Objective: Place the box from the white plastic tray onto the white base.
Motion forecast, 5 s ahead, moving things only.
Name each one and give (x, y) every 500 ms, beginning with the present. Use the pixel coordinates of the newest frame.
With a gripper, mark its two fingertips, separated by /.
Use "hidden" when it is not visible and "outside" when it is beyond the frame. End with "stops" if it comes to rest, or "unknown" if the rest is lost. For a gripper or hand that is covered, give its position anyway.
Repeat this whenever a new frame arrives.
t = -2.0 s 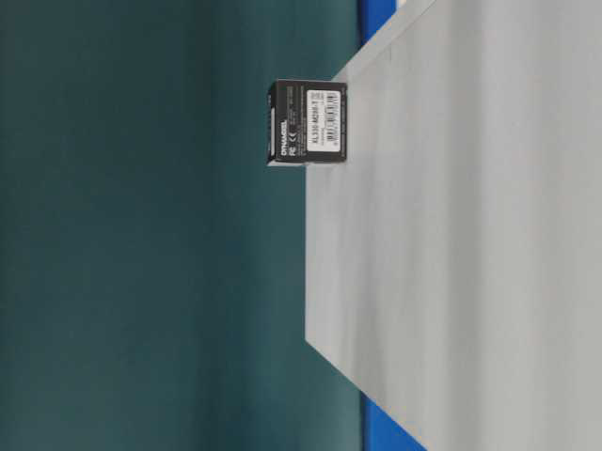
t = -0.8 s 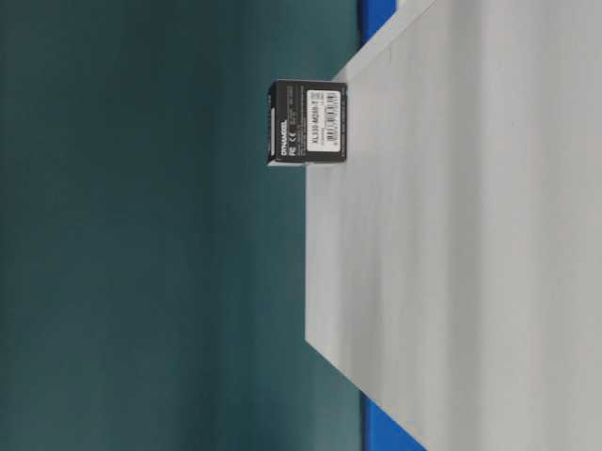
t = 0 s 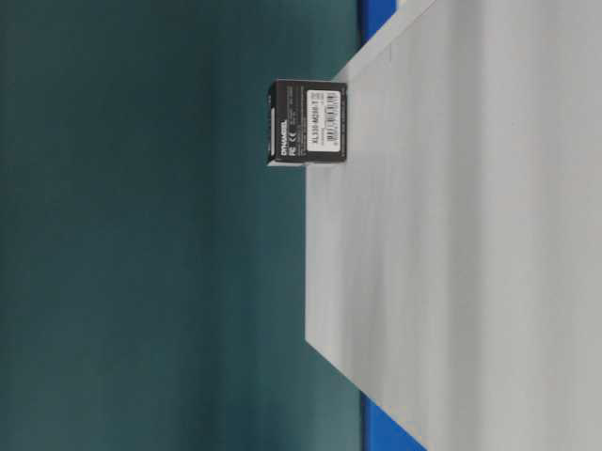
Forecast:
black Dynamixel box: hidden hidden hidden hidden hidden hidden hidden (206, 11) (276, 61) (322, 95) (336, 96)
black robot gripper: outside outside outside outside outside outside outside (213, 0)/(211, 19) (285, 52)/(279, 70) (334, 87)/(321, 102) (349, 88)/(334, 103)

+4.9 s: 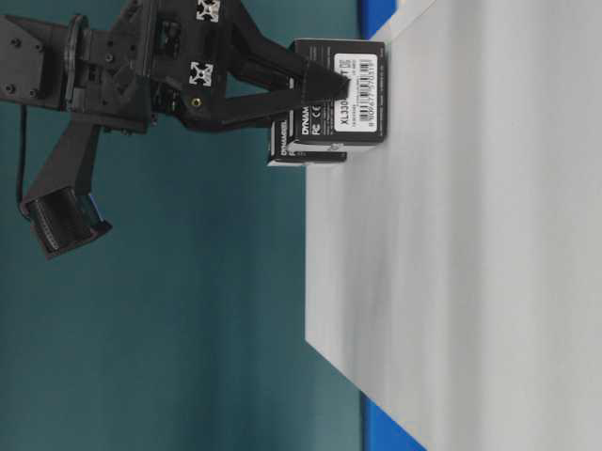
black robot gripper: (349, 88)/(334, 103) (351, 88)/(335, 103) (353, 88)/(337, 103) (341, 89)/(325, 104) (283, 93)/(270, 107) (225, 96)/(216, 110) (153, 81)/(146, 93) (79, 46)/(71, 55) outside outside outside

